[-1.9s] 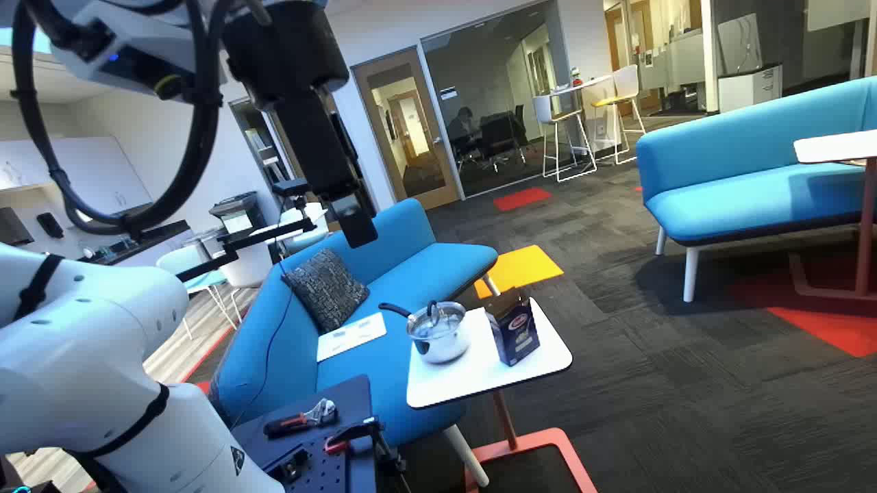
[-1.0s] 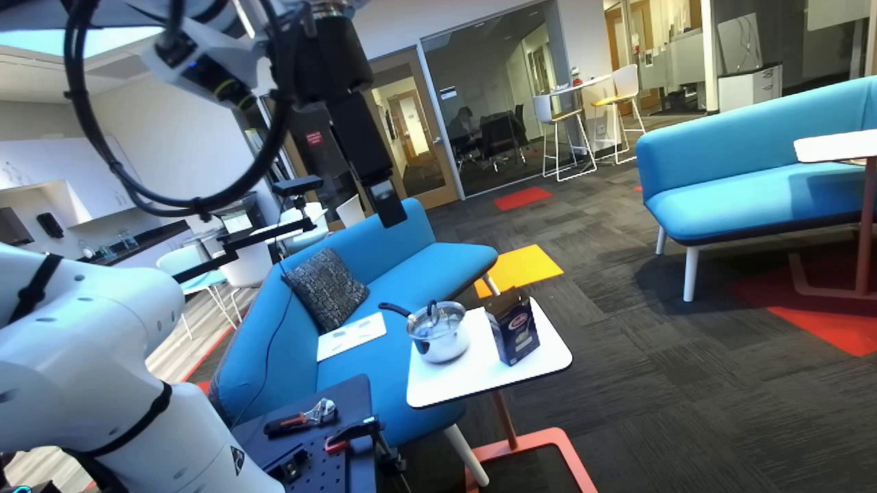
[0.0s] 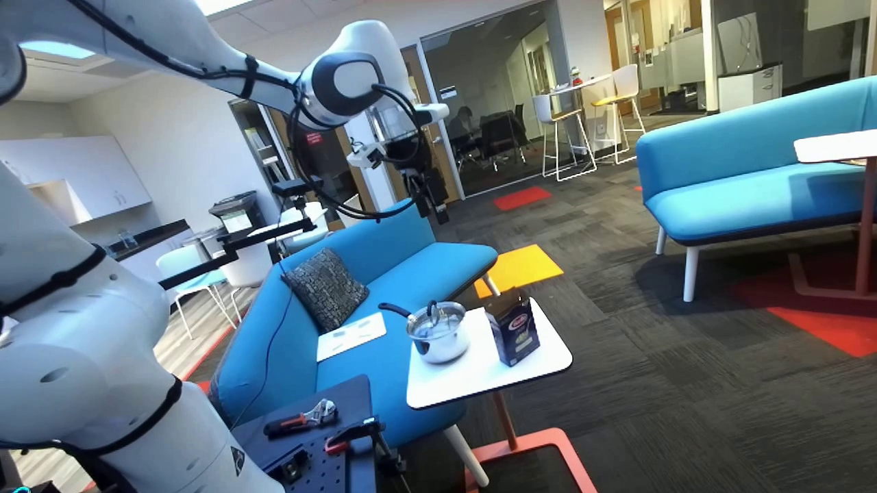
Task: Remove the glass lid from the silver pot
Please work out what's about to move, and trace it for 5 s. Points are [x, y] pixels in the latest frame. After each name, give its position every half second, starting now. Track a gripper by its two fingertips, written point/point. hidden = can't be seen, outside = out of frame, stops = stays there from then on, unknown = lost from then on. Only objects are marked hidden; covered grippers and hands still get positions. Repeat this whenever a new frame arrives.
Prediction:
gripper: [445, 222]/[427, 216] [446, 222]/[426, 217] [431, 252]/[403, 251] [436, 281]/[405, 285] [446, 293]/[416, 296] [448, 297]/[418, 299] [447, 302]/[416, 304] [440, 310]/[415, 311] [431, 313]/[424, 313] stops

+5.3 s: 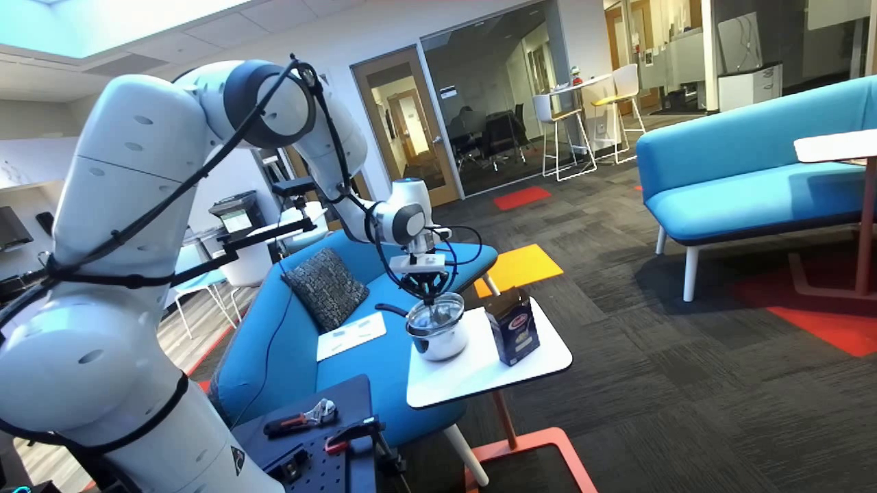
glass pot lid: [434, 312] [451, 295] [468, 277] [481, 268] [484, 276] [489, 281] [493, 284] [499, 295] [501, 303] [503, 309] [503, 310]
gripper: [433, 303]/[428, 303] [434, 285]/[430, 286] [459, 262]/[454, 263] [475, 261]/[471, 262] [479, 270]/[475, 270] [483, 273]/[479, 273] [487, 276]/[483, 275] [493, 287]/[489, 286] [496, 295]/[493, 294] stops

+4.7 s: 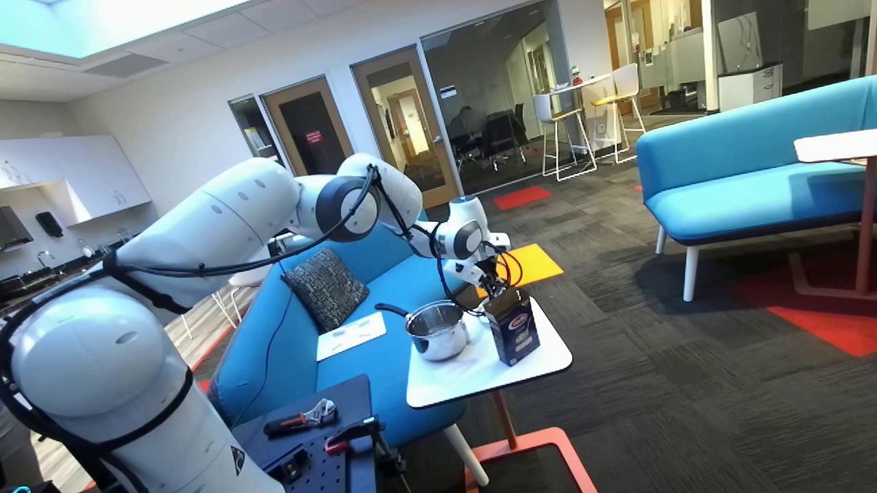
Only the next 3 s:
gripper: [497, 300]/[494, 299] [498, 301]/[495, 300] [498, 304]/[495, 303] [503, 306]/[491, 301] [501, 285]/[480, 278] [487, 258]/[467, 253] [478, 244]/[460, 241]

